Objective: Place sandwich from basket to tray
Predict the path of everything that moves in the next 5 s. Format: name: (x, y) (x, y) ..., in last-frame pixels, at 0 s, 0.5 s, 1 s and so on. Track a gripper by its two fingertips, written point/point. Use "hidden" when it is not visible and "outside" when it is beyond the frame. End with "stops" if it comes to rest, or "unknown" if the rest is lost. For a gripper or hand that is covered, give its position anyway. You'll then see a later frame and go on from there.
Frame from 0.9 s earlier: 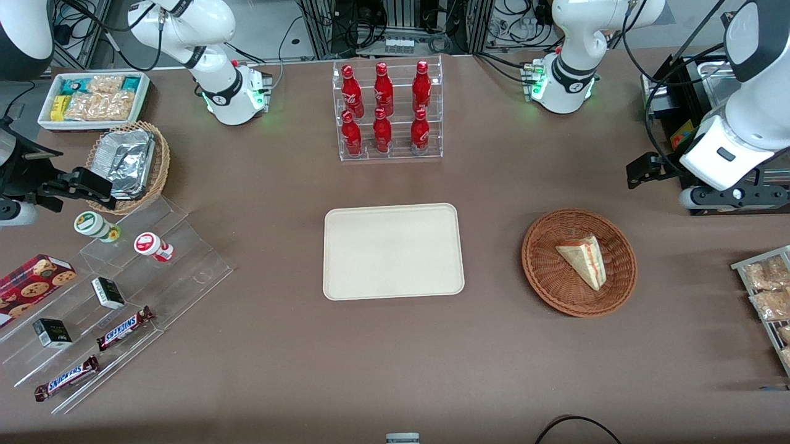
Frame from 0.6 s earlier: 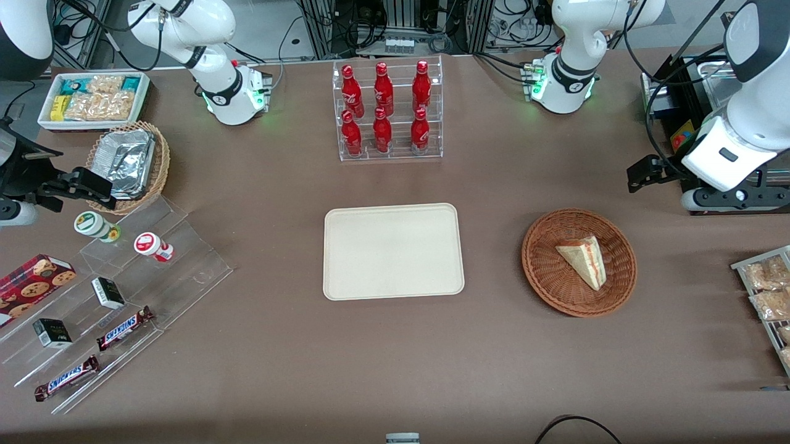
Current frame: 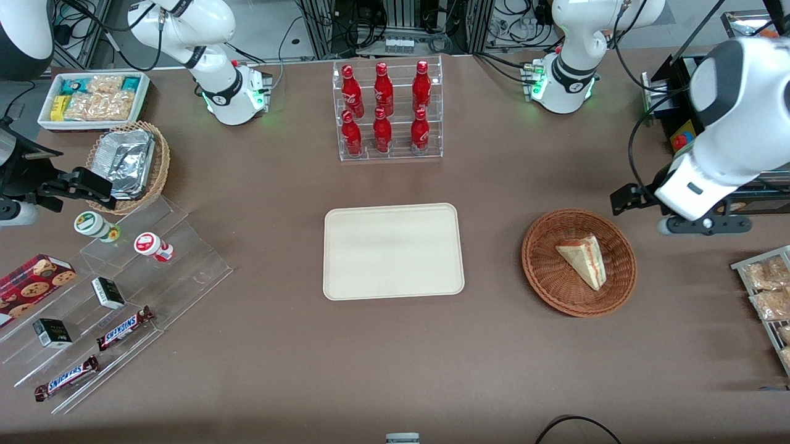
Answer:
triangular sandwich: (585, 260) (585, 260) (585, 260) (585, 260) (585, 260) (585, 260) (583, 259) (548, 259) (496, 261) (444, 263) (415, 263)
gripper: (615, 212)/(659, 211) (599, 229)/(640, 228) (591, 240)/(627, 234) (585, 255)/(614, 240) (580, 257)/(606, 239) (575, 261)/(597, 244) (582, 251)/(591, 245) (557, 246)/(563, 244) (504, 248)/(511, 246) (441, 247)/(447, 246) (408, 248)/(414, 247)

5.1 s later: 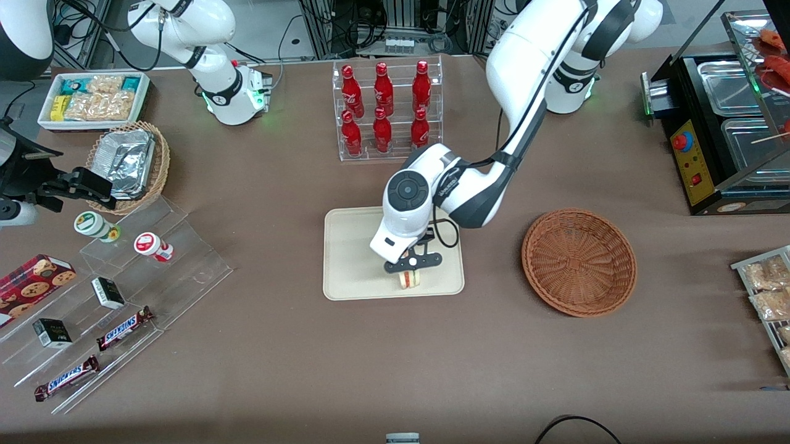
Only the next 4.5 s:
triangular sandwich: (407, 263) (403, 256) (398, 248) stops
gripper: (403, 249)/(409, 248) (397, 240)/(402, 239) (394, 236)/(399, 235) (383, 242)/(404, 237) (376, 243)/(410, 234) (412, 247)/(449, 235) (510, 250)/(552, 243) (583, 234)/(627, 231) (608, 202)/(654, 202) (634, 165)/(684, 166)

